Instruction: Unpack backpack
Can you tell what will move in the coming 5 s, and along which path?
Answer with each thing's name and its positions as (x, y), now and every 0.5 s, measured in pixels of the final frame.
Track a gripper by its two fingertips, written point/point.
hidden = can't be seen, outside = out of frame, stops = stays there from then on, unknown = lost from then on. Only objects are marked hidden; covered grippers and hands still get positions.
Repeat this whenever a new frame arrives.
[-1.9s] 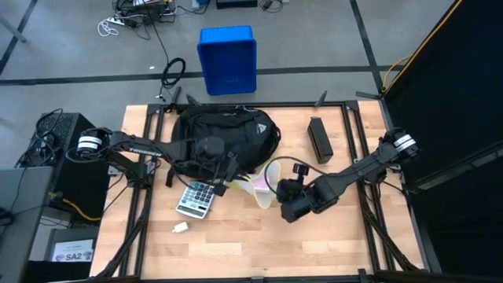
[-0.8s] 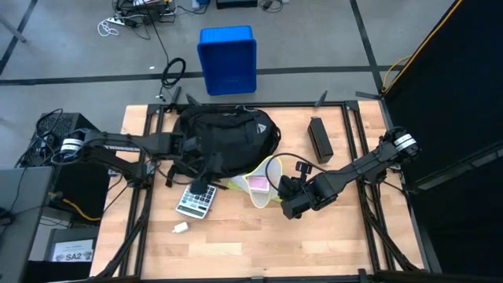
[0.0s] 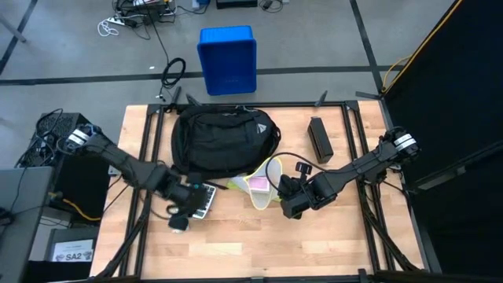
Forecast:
silver calculator: (196, 199) (196, 199) (196, 199) (196, 199) (196, 199) (199, 198) (214, 198) (241, 207) (250, 202) (251, 189) (253, 187)
robot's left gripper: (201, 205)/(199, 212) (197, 211)/(195, 217) (198, 211)/(196, 220) (198, 210)/(195, 224) (198, 211)/(196, 218) (196, 209)/(196, 209) (208, 208)/(208, 208) (227, 221)/(227, 221) (236, 213)/(236, 213) (234, 194)/(234, 194) (236, 189)/(236, 189)

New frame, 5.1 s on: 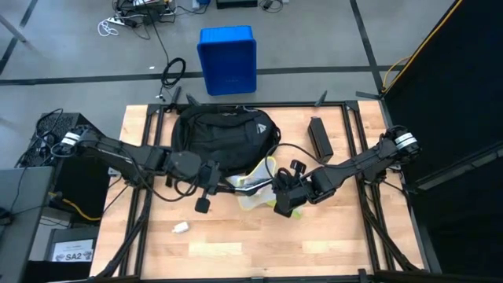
silver calculator: (253, 187) (254, 186) (253, 189) (252, 192) (251, 194) (251, 195) (253, 195) (258, 195) (264, 195) (269, 194) (274, 194)
robot's left gripper: (236, 191)/(236, 191) (240, 188)/(239, 188) (246, 183)/(246, 185) (248, 172)/(245, 184) (236, 187)/(232, 200) (239, 196)/(237, 208) (246, 196)/(244, 208) (250, 196)/(250, 196) (244, 187)/(244, 187) (238, 178)/(238, 178) (239, 179)/(239, 179)
robot's right gripper: (278, 185)/(278, 185) (274, 184)/(274, 184) (271, 184)/(271, 184) (267, 183)/(267, 183) (267, 180)/(267, 180) (267, 181)/(267, 181) (267, 180)/(267, 180) (267, 181)/(267, 181) (282, 182)/(282, 182) (301, 184)/(301, 184) (309, 191)/(309, 191)

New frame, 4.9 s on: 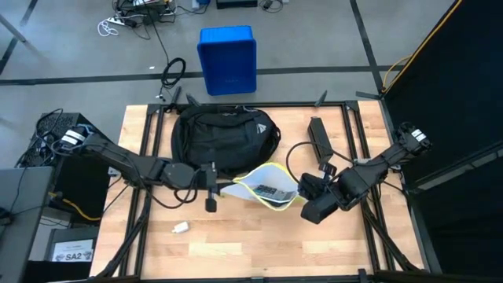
robot's left gripper: (239, 181)/(239, 181) (242, 185)/(242, 185) (232, 181)/(231, 187) (217, 187)/(215, 197) (218, 192)/(216, 199) (222, 191)/(220, 197) (222, 192)/(222, 193) (245, 194)/(245, 194) (262, 183)/(262, 183) (281, 179)/(281, 179) (282, 180)/(278, 188)

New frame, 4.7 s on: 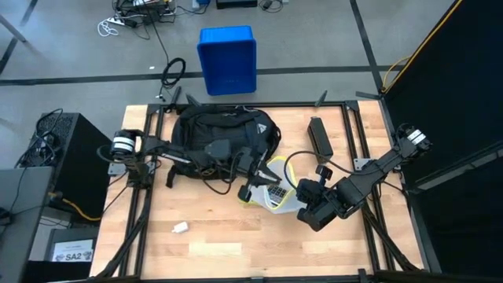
robot's left gripper: (282, 180)/(281, 182) (274, 178)/(269, 188) (234, 174)/(233, 182) (229, 180)/(228, 187) (233, 171)/(232, 178) (227, 166)/(227, 174) (221, 168)/(221, 175) (227, 191)/(226, 198) (227, 196)/(227, 197) (227, 197)/(226, 203) (226, 194)/(226, 197)

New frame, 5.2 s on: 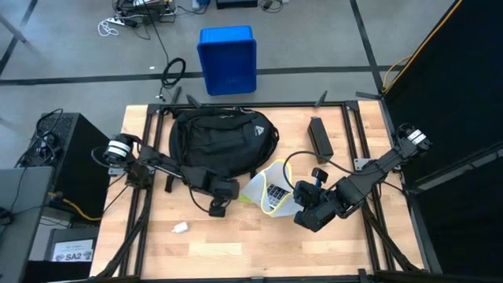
black pen: hidden (247, 192) (266, 191) hidden hidden hidden hidden hidden hidden hidden hidden
robot's left gripper: (227, 194)/(227, 194) (251, 192)/(251, 192) (273, 196)/(273, 196) (281, 186)/(279, 192) (272, 183)/(267, 196) (209, 190)/(207, 202) (179, 214)/(181, 225) (177, 219)/(179, 230) (178, 218)/(179, 227) (187, 216)/(188, 226) (192, 212)/(194, 221)

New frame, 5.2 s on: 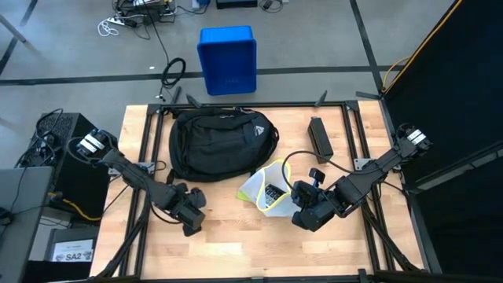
white charger plug: hidden hidden hidden hidden hidden hidden (232, 202) (263, 198) (272, 186) (271, 183) (269, 190)
robot's left gripper: (192, 208)/(194, 217) (194, 210)/(197, 219) (193, 200)/(194, 214) (184, 203)/(190, 221) (181, 207)/(187, 225) (184, 210)/(186, 216) (232, 197)/(235, 205) (270, 193)/(271, 201) (279, 180)/(280, 188) (277, 176)/(278, 184) (273, 188)/(273, 198)
robot's right gripper: (292, 195)/(292, 195) (292, 195)/(292, 195) (292, 195)/(292, 195) (292, 193)/(292, 193) (291, 193)/(291, 193) (288, 194)/(288, 194) (284, 192)/(284, 192) stops

